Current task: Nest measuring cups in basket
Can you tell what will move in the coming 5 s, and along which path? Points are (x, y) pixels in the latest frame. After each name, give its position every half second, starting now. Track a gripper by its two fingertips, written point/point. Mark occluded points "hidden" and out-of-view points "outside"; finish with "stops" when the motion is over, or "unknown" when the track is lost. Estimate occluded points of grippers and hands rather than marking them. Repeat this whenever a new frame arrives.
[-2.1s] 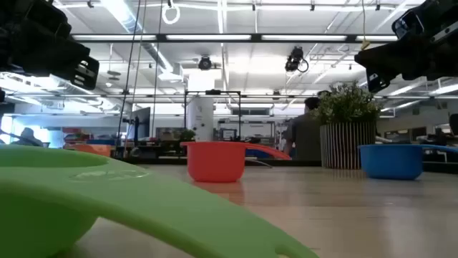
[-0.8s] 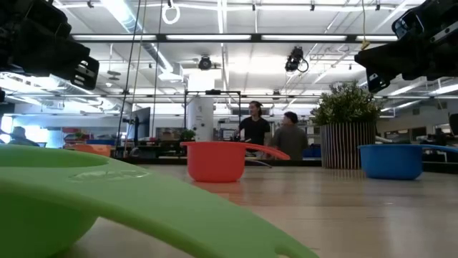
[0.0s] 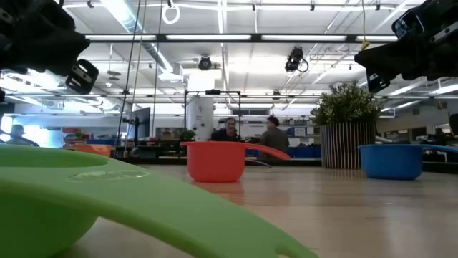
robot's left gripper: (88, 46)/(83, 42) (91, 1)/outside outside (108, 8)/(108, 8) (97, 19)/(100, 18) (94, 41)/(103, 41) (111, 73)/(120, 74) (106, 99)/(114, 102) (104, 128)/(112, 129) (106, 131)/(115, 132) (103, 146)/(112, 147)

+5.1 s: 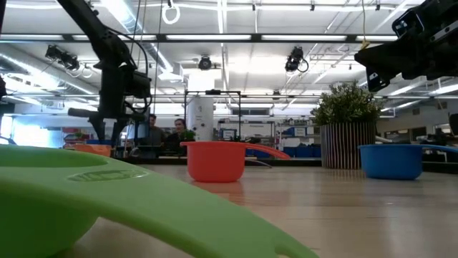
orange measuring cup: (92, 154) (88, 153) (84, 153) (103, 154) (120, 154) (125, 154) stops
robot's left gripper: (103, 147)/(113, 148) (103, 153)/(111, 153) (100, 153)/(101, 153) (115, 154)/(116, 154) (126, 155)/(126, 155) (133, 156)/(135, 156) (146, 118)/(149, 117) (192, 22)/(195, 15) outside outside outside
robot's right gripper: (359, 54)/(356, 57) (359, 54)/(356, 57) (359, 54)/(356, 57) (359, 54)/(356, 57) (359, 54)/(356, 57) (359, 54)/(356, 57) (359, 54)/(356, 57) (359, 54)/(356, 57) (361, 24)/(357, 27) (339, 3)/(336, 6) (350, 43)/(348, 45)

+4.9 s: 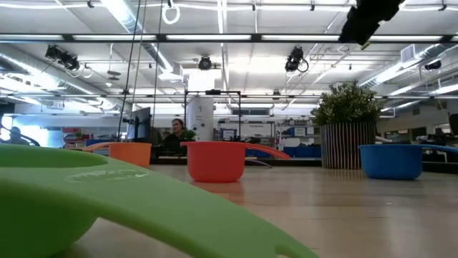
blue measuring cup: (395, 161) (395, 161) (395, 161) (396, 159) (399, 155) (396, 161) (396, 161) (392, 161) (384, 161) (356, 153) (306, 105)
robot's right gripper: (343, 36)/(342, 39) (368, 56)/(367, 59) (386, 105)/(382, 110) (410, 150)/(405, 152) (412, 153)/(407, 155) (399, 138)/(395, 142) (378, 140)/(377, 143) (388, 146)/(388, 147) (380, 161)/(378, 162) (356, 158)/(356, 158) (290, 101)/(290, 101)

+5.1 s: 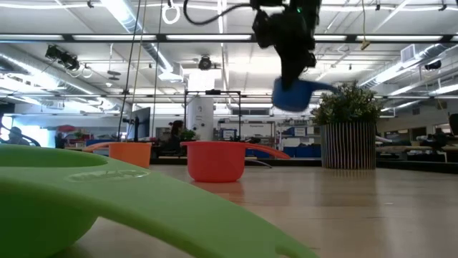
blue measuring cup: (296, 94) (262, 60) (221, 53) (201, 59) (200, 68) (199, 77) (198, 74) (198, 69) (218, 58) (234, 66) (233, 69)
robot's left gripper: outside outside outside outside (98, 18)/(102, 13) (136, 49)/(140, 47) (148, 55)/(152, 52) (158, 72)/(164, 72) (192, 63)/(196, 59) (206, 65)/(208, 59) (218, 76)/(220, 71)
robot's right gripper: (286, 87)/(286, 87) (253, 44)/(254, 44) (213, 23)/(214, 24) (177, 45)/(177, 46) (187, 65)/(187, 66) (190, 63)/(190, 63) (189, 60)/(189, 61) (187, 56)/(188, 57) (210, 46)/(210, 47) (225, 58)/(225, 58) (223, 58)/(224, 58)

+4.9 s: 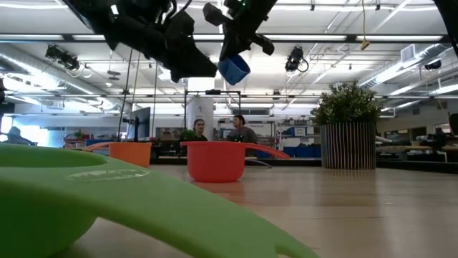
blue measuring cup: (233, 70) (232, 68) (231, 66) (230, 64) (231, 64) (231, 61) (229, 54) (223, 57) (190, 41) (172, 56) (154, 71)
robot's left gripper: (217, 76)/(218, 71) (222, 77)/(223, 72) (232, 79)/(233, 74) (232, 77)/(234, 73) (232, 77)/(232, 76) (232, 77)/(232, 77) (229, 77)/(229, 77) (223, 70)/(223, 70) (180, 45)/(180, 45) (139, 44)/(139, 43) (118, 57)/(118, 57)
robot's right gripper: (222, 58)/(223, 58) (222, 56)/(222, 56) (219, 53)/(219, 53) (218, 52)/(218, 52) (218, 51)/(218, 52) (214, 51)/(217, 53) (210, 30)/(217, 35) outside outside outside outside

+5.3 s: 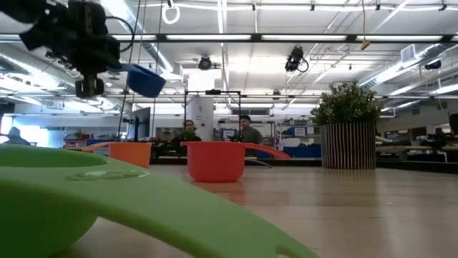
orange measuring cup: (127, 154) (128, 154) (127, 154) (124, 154) (122, 154) (118, 154) (118, 154) (116, 154) (115, 154) (118, 154) (119, 154)
blue measuring cup: (143, 80) (133, 118) (126, 133) (125, 133) (123, 132) (119, 132) (119, 133) (117, 130) (117, 130) (119, 134) (121, 137)
robot's left gripper: (121, 68)/(121, 67) (113, 104)/(113, 104) (103, 118)/(103, 117) (103, 122)/(104, 115) (98, 109)/(101, 99) (99, 117)/(102, 109) (99, 119)/(103, 110) (89, 109)/(93, 97) (92, 112)/(94, 105) (90, 109)/(90, 109) (98, 125)/(98, 122)

